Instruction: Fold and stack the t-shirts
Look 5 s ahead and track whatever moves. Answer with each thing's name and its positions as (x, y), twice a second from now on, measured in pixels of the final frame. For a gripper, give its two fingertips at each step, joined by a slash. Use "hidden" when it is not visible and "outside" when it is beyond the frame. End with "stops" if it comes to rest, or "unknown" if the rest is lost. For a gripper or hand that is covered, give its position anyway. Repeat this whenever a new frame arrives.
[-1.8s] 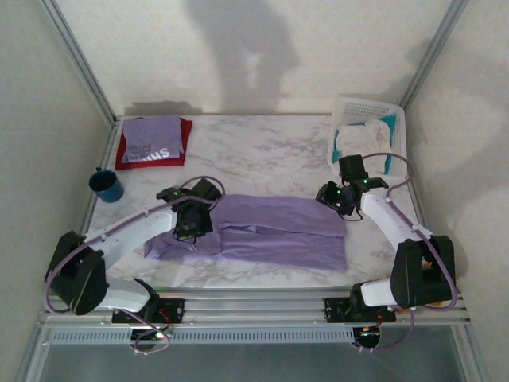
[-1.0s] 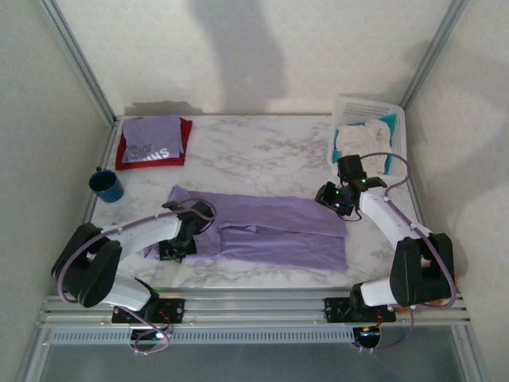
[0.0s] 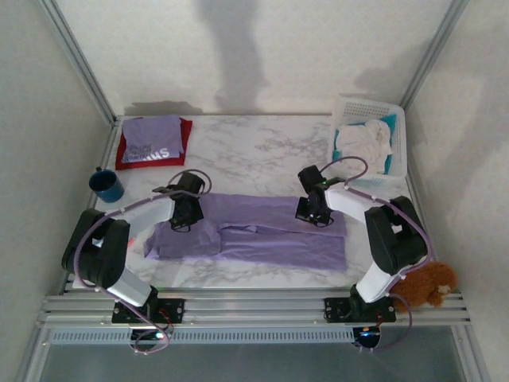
plain purple t-shirt: (248, 228) (260, 218) (271, 207) (274, 205) (274, 204) (273, 201) (263, 197) stops
left gripper: (180, 225)/(183, 225) (206, 193)/(209, 192) (233, 161)/(234, 159) (243, 148)/(243, 132) (238, 164)/(238, 153) (244, 159)/(245, 157) (255, 151)/(254, 143) (242, 158)/(241, 146) (232, 184)/(230, 172) (230, 219)/(229, 206) (229, 253)/(228, 241)
right gripper: (297, 216)/(301, 203) (300, 225)/(302, 216) (303, 233)/(304, 230) (299, 228)/(304, 212) (293, 231)/(297, 218) (282, 236)/(283, 233) (260, 232)/(262, 223) (274, 240)/(278, 226) (286, 251)/(290, 236) (286, 256)/(290, 241) (286, 262)/(290, 247)

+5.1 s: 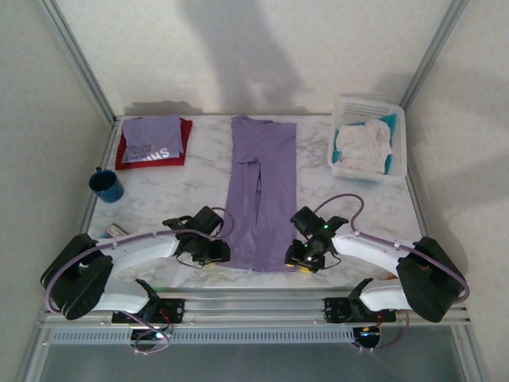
plain purple t-shirt: (261, 196) (261, 196) (261, 196) (261, 196) (261, 196) (261, 196) (261, 196) (263, 194) (264, 183) (263, 173) (263, 170)
left gripper: (229, 259)/(228, 247) (224, 260)/(224, 247) (219, 260)/(219, 247) (220, 261)/(220, 248) (226, 261)/(225, 250) (227, 262)/(227, 253) (227, 262)/(227, 257) (230, 255)/(230, 252) (234, 226)/(234, 224) (233, 197)/(233, 195) (231, 183)/(231, 181)
right gripper: (285, 263)/(290, 248) (286, 262)/(289, 253) (287, 262)/(288, 257) (287, 261)/(288, 259) (288, 261)/(289, 259) (288, 261)/(289, 259) (289, 262)/(290, 259) (292, 259)/(293, 257) (293, 233)/(294, 230) (289, 197)/(290, 195) (288, 181)/(289, 178)

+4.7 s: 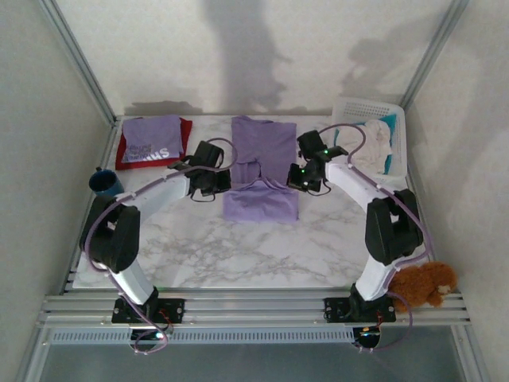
plain purple t-shirt: (262, 171) (263, 169) (263, 166) (263, 166) (263, 166) (263, 166) (263, 166) (263, 166) (264, 169) (269, 183) (270, 201)
left gripper: (231, 189)/(231, 186) (232, 180)/(232, 177) (233, 171)/(233, 169) (234, 169)/(233, 161) (233, 157)/(231, 146) (232, 190)/(231, 177) (234, 207)/(233, 195) (236, 208)/(234, 199) (233, 211)/(233, 209) (232, 226)/(232, 223) (228, 245)/(228, 242)
right gripper: (287, 185)/(288, 182) (289, 178)/(290, 175) (291, 171)/(292, 169) (288, 166)/(291, 156) (289, 162)/(292, 148) (289, 200)/(292, 186) (288, 208)/(291, 195) (290, 208)/(291, 199) (288, 209)/(288, 206) (291, 228)/(291, 226) (295, 250)/(295, 247)

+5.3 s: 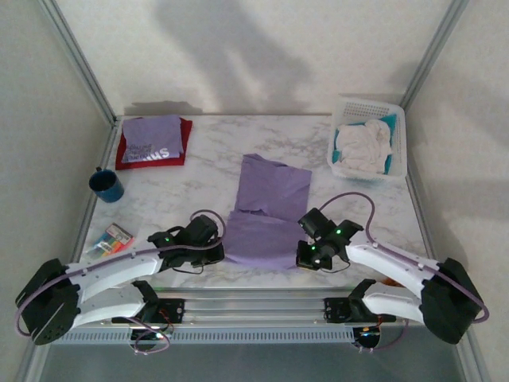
plain purple t-shirt: (269, 213) (270, 193) (270, 189) (270, 184) (272, 176) (274, 165) (276, 157) (276, 157) (276, 157) (269, 177) (263, 198)
left gripper: (224, 258)/(224, 255) (231, 201)/(231, 199) (238, 186)/(238, 184) (244, 171)/(244, 168) (248, 156)/(248, 154) (250, 142)/(249, 140) (251, 132)/(251, 129) (252, 137)/(251, 131) (253, 142)/(251, 133) (248, 165)/(247, 155) (243, 188)/(242, 178)
right gripper: (297, 263)/(297, 261) (297, 226)/(298, 224) (299, 203)/(300, 201) (301, 181)/(302, 179) (303, 165)/(303, 163) (303, 154)/(304, 151) (302, 145)/(303, 142) (292, 146)/(294, 139) (282, 147)/(285, 137) (276, 173)/(278, 163) (270, 199)/(271, 189)

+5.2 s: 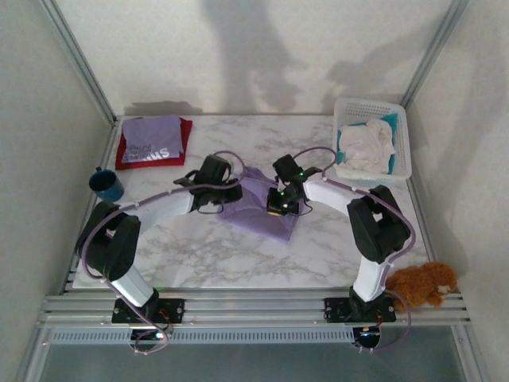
plain purple t-shirt: (260, 206) (260, 206) (260, 206) (260, 203) (259, 198) (264, 196) (265, 195) (266, 186) (270, 184) stops
left gripper: (241, 197)/(240, 187) (245, 177)/(245, 165) (244, 176)/(244, 165) (249, 171)/(249, 163) (258, 166)/(258, 163) (259, 164)/(259, 162) (261, 163)/(261, 160) (271, 148)/(271, 145) (274, 149)/(273, 145) (259, 147)/(257, 140) (244, 145)/(241, 134)
right gripper: (267, 209)/(269, 199) (281, 195)/(285, 183) (291, 196)/(294, 184) (291, 198)/(293, 189) (290, 199)/(292, 191) (297, 193)/(300, 184) (300, 193)/(301, 189) (299, 193)/(300, 191) (299, 193)/(300, 190) (290, 180)/(293, 173) (282, 167)/(287, 155)

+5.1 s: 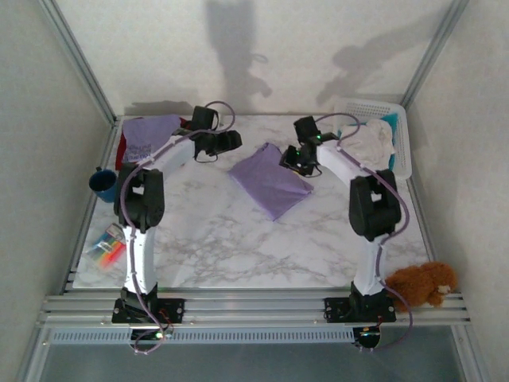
plain purple t-shirt: (271, 181) (269, 193) (266, 206) (264, 218) (264, 218) (265, 219) (265, 216) (250, 189) (234, 162) (216, 137) (204, 136)
left gripper: (241, 145)/(238, 133) (240, 164)/(237, 152) (238, 184)/(237, 171) (237, 203)/(236, 189) (244, 216)/(244, 202) (248, 216)/(250, 206) (251, 213)/(251, 211) (239, 184)/(239, 182) (227, 155)/(227, 153) (212, 132)/(213, 130) (201, 132)/(202, 130)
right gripper: (280, 165)/(285, 152) (276, 176)/(280, 162) (271, 187)/(275, 173) (267, 197)/(270, 183) (282, 203)/(285, 188) (285, 209)/(288, 194) (289, 210)/(293, 195) (292, 209)/(296, 194) (294, 208)/(298, 193) stops

